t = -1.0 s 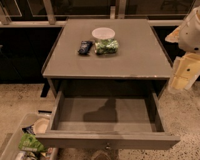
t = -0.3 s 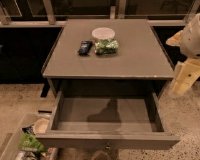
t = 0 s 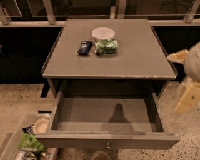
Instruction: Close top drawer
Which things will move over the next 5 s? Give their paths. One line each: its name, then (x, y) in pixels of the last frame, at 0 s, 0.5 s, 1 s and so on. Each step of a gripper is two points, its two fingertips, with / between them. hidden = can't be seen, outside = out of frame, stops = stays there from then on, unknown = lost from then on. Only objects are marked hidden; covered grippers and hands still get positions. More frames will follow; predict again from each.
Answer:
robot gripper with yellow fingers: (167, 58)/(177, 113) (169, 92)/(173, 146) (166, 122)/(170, 159) (163, 139)/(166, 159) (169, 153)/(167, 159) (148, 157)/(146, 159) outside outside outside outside outside

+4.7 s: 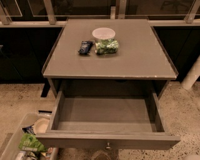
gray wooden top drawer: (107, 115) (107, 115) (108, 115) (108, 113) (108, 112) (107, 107) (107, 103) (107, 100) (107, 99) (108, 95) (107, 91)
robot gripper with yellow fingers: outside (135, 156)/(127, 159) (135, 149)/(126, 159) (137, 141)/(126, 159) (137, 139)/(124, 159) (132, 134)/(120, 159) (129, 130)/(117, 159) (127, 127)/(115, 159) (126, 123)/(112, 159) (126, 116)/(111, 151) (126, 108)/(109, 142)

